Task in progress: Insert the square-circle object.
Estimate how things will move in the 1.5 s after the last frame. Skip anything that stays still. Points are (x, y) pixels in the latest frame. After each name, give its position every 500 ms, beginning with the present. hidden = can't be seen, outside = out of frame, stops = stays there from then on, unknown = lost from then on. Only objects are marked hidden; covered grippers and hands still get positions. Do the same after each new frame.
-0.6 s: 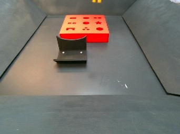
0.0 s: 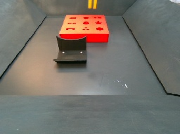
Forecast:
yellow two-pronged peg: (93, 4) (94, 7) (96, 8) (98, 8)

